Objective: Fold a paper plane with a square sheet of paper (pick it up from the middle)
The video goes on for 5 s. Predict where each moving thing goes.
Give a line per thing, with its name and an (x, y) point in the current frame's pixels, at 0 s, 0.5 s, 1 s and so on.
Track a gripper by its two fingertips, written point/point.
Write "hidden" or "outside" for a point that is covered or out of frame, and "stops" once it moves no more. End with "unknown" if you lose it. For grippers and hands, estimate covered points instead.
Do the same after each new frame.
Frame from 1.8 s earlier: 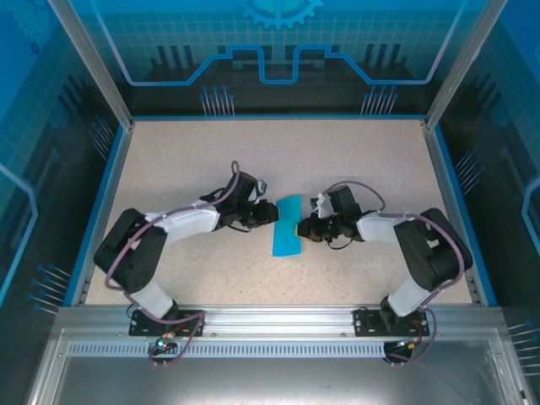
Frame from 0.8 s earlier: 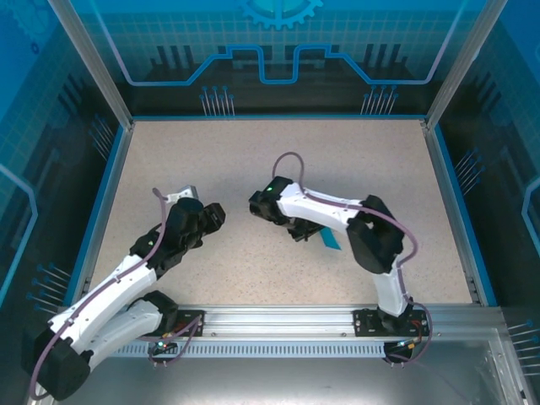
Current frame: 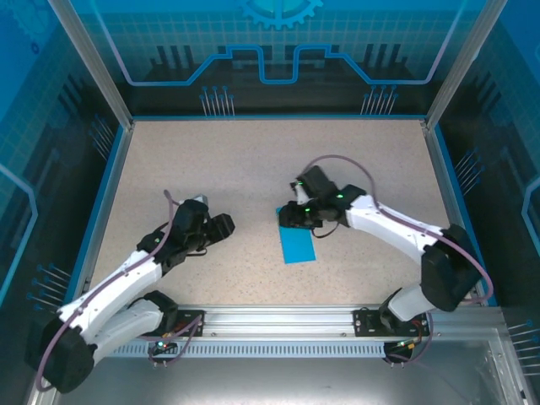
robot's left gripper: (215, 229)/(230, 223) (275, 210)/(282, 207) (285, 212)/(292, 208) (280, 213)/(287, 210) (280, 207)/(289, 204) (283, 222)/(291, 219) (282, 226)/(295, 221) (280, 217)/(302, 208) (286, 196)/(311, 186) (283, 200)/(308, 191) (279, 209)/(293, 204)
robot's right gripper: (281, 223)/(289, 224) (287, 240)/(289, 241) (283, 246)/(285, 247) (277, 245)/(279, 246) (299, 231)/(305, 235) (305, 241)/(313, 245) (302, 243)/(312, 246) (307, 243)/(318, 246) (304, 238)/(316, 241) (301, 239)/(313, 241) (300, 242)/(311, 244)

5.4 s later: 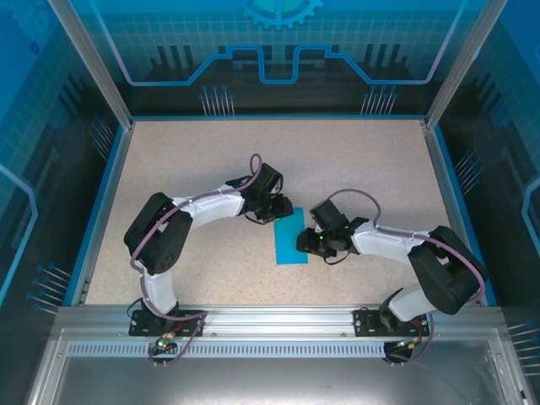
robot's left gripper: (281, 216)/(289, 213) (281, 225)/(289, 223) (282, 225)/(289, 223) (282, 225)/(289, 223) (282, 225)/(289, 223) (282, 225)/(289, 223) (277, 228)/(286, 226) (277, 240)/(293, 243) (283, 251)/(301, 266) (285, 253)/(295, 261) (288, 254)/(290, 256)
robot's right gripper: (299, 247)/(310, 249) (299, 248)/(309, 250) (300, 248)/(308, 250) (292, 247)/(300, 250) (291, 236)/(301, 241) (289, 234)/(299, 238) (295, 235)/(299, 237) (294, 239)/(295, 239) (292, 237)/(293, 238) (292, 238)/(294, 239) (294, 238)/(297, 240)

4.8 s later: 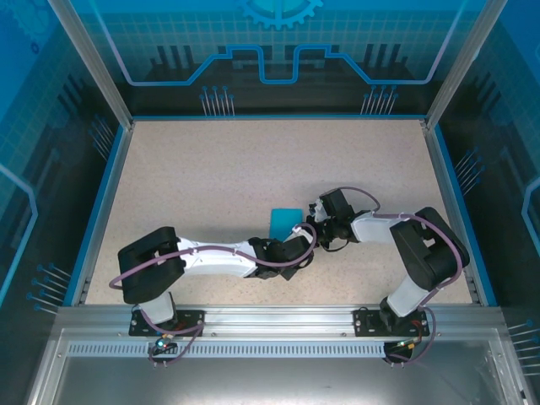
robot's left gripper: (287, 253)/(291, 257) (281, 251)/(282, 252) (280, 250)/(282, 251) (277, 247)/(279, 248) (275, 242)/(278, 243) (272, 241)/(275, 242) stops
robot's right gripper: (293, 239)/(295, 240) (302, 228)/(307, 230) (287, 222)/(289, 222) (286, 227)/(288, 227) stops

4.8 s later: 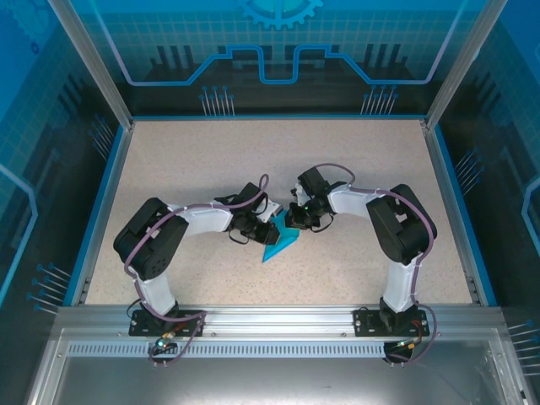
robot's left gripper: (273, 239)/(277, 240) (272, 238)/(276, 239) (273, 238)/(277, 239) (275, 237)/(279, 238) (276, 236)/(280, 238) (276, 237)/(280, 238) (277, 235)/(280, 236) (277, 236)/(280, 237) (275, 235)/(280, 237) (283, 247)/(294, 260) (282, 252)/(294, 273)
robot's right gripper: (287, 227)/(288, 227) (287, 227)/(288, 227) (288, 225)/(290, 226) (291, 246)/(291, 246) (298, 234)/(299, 235) (292, 217)/(293, 217) (293, 220)/(293, 220) (292, 220)/(293, 220) (294, 222)/(296, 222) (309, 229)/(313, 230) (315, 233)/(319, 235)

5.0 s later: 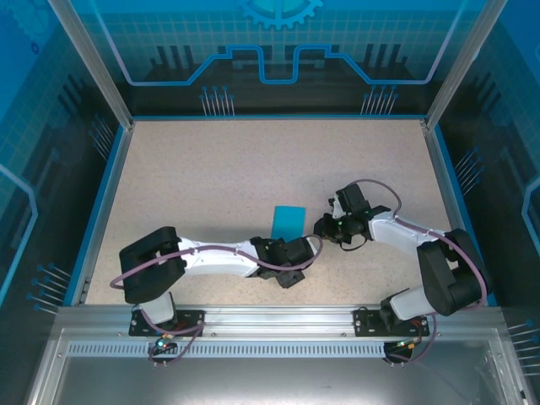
robot's left gripper: (282, 252)/(294, 273) (283, 255)/(292, 271) (288, 257)/(290, 261) (288, 253)/(289, 254) (288, 255)/(289, 255) (284, 244)/(285, 245) (281, 242)/(281, 242) (277, 244)/(278, 244) stops
robot's right gripper: (315, 233)/(319, 235) (315, 234)/(319, 236) (312, 234)/(317, 235) (306, 229)/(310, 231) (292, 220)/(295, 220) stops

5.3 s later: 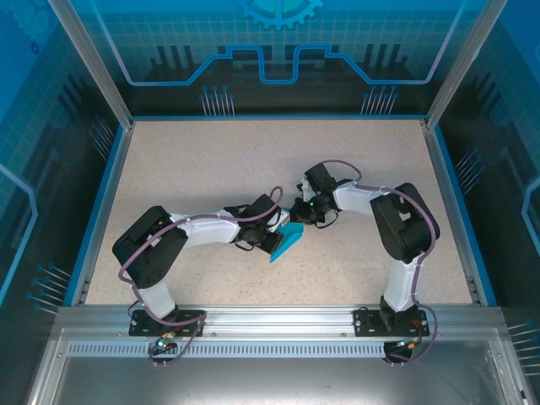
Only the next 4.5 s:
robot's right gripper: (292, 221)/(294, 221) (297, 232)/(298, 232) (278, 257)/(278, 257) (273, 256)/(273, 256) (275, 258)/(275, 258) (273, 257)/(274, 258) (271, 259)/(272, 259) (275, 253)/(276, 253) (278, 254)/(278, 254) (283, 243)/(283, 244)

